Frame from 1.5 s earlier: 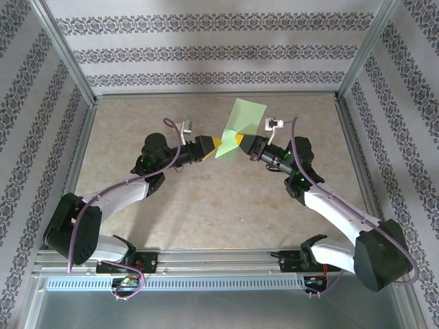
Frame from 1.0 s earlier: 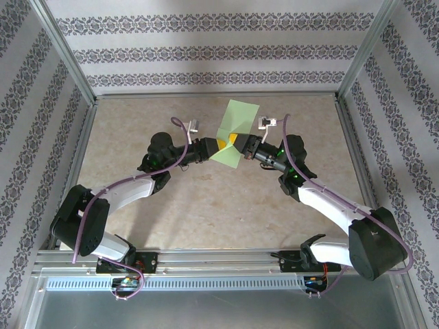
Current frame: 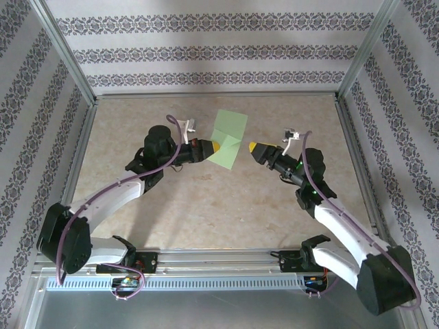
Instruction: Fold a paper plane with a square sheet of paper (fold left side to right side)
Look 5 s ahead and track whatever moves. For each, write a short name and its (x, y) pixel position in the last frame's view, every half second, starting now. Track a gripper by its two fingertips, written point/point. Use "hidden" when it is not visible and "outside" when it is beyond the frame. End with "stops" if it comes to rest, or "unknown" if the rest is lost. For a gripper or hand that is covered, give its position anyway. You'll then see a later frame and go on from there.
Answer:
light green paper sheet: (228, 139) (222, 155) (217, 170) (212, 186) (215, 190) stops
robot's left gripper: (219, 147)/(219, 147) (205, 157)/(205, 157) (191, 174)/(191, 174) (209, 192)/(209, 192) (217, 198)/(227, 202) (216, 182)/(229, 182) (190, 174)/(202, 171) (188, 176)/(200, 171) (193, 183)/(202, 179) (197, 195)/(204, 192) (198, 196)/(203, 194)
robot's right gripper: (250, 144)/(257, 145) (262, 153)/(279, 157) (266, 155)/(284, 159) (269, 156)/(286, 162) (268, 157)/(286, 162) (260, 161)/(274, 167) (232, 179)/(237, 181) (221, 186)/(221, 186) (221, 190)/(222, 190) stops

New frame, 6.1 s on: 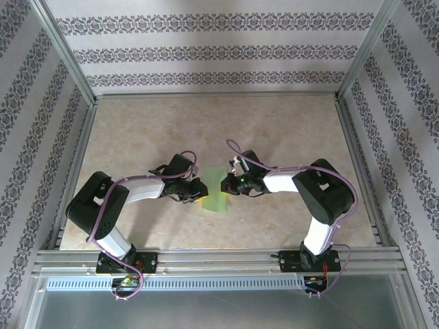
robot's left gripper: (205, 197)/(208, 196) (208, 192)/(208, 192) (211, 190)/(211, 190) (212, 190)/(212, 190) (200, 187)/(206, 182) (203, 175)/(206, 173) (213, 182)/(215, 181) stops
robot's right gripper: (221, 190)/(221, 190) (223, 178)/(232, 178) (214, 216)/(224, 202) (210, 204)/(214, 197) (211, 203)/(211, 202) (214, 206)/(214, 205) (213, 206)/(213, 206) (218, 201)/(218, 201) (221, 198)/(221, 198) stops

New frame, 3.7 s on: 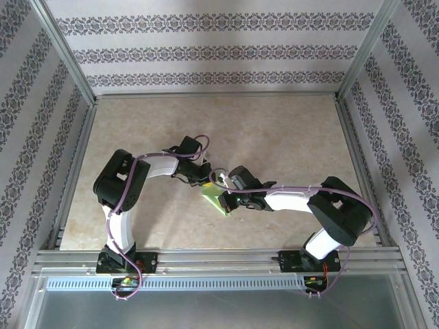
robot's left gripper: (214, 183)/(216, 183) (215, 183)/(216, 183) (215, 183)/(216, 183) (215, 183)/(216, 183) (215, 183)/(216, 183) (215, 183)/(216, 183) (215, 183)/(216, 183) (215, 183)/(217, 183) (210, 176)/(213, 175) (204, 192)/(206, 191) (212, 194)/(213, 194)

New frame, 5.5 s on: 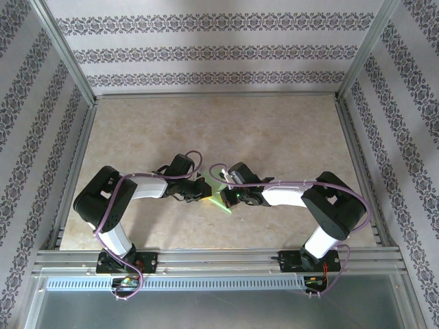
robot's right gripper: (223, 196)/(223, 196) (223, 196)/(223, 196) (224, 191)/(229, 189) (226, 194)/(227, 194) (223, 207)/(223, 207) (223, 211)/(223, 211) stops

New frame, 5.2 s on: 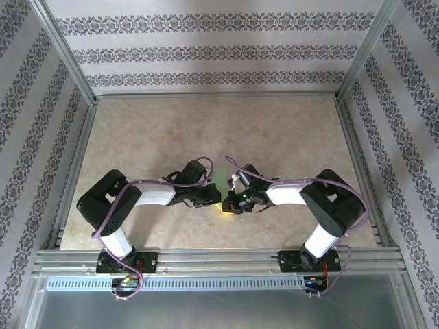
robot's left gripper: (221, 201)/(222, 201) (222, 200)/(222, 200) (219, 198)/(220, 198) (206, 187)/(206, 187) (203, 179)/(203, 179) (213, 198)/(213, 198) stops
robot's right gripper: (222, 211)/(223, 212) (223, 211)/(223, 211) (223, 211)/(223, 211) (223, 211)/(223, 211) (224, 211)/(224, 211) (224, 211)/(224, 211) (224, 210)/(225, 210) (220, 203)/(220, 203) (218, 204)/(218, 204) (224, 209)/(224, 209) (236, 215)/(236, 215)

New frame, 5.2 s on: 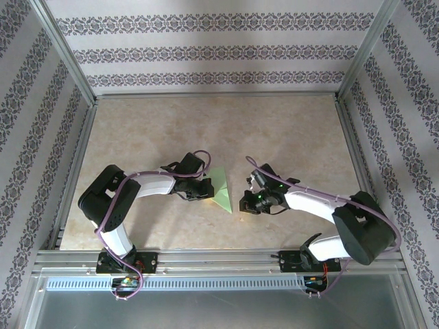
robot's left gripper: (213, 196)/(213, 196) (203, 176)/(209, 174) (193, 181)/(200, 178) (193, 181)/(200, 178) (190, 181)/(199, 177) (199, 179)/(206, 174) (207, 176)/(211, 172) (210, 174)/(213, 172) stops
robot's right gripper: (240, 210)/(242, 210) (228, 186)/(236, 186) (223, 190)/(230, 189) (223, 189)/(227, 189) (224, 188)/(224, 188) (226, 185)/(227, 185) (226, 183)/(230, 183) (224, 193)/(233, 189) (221, 202)/(229, 198) (225, 202)/(230, 199) (227, 201)/(229, 200)

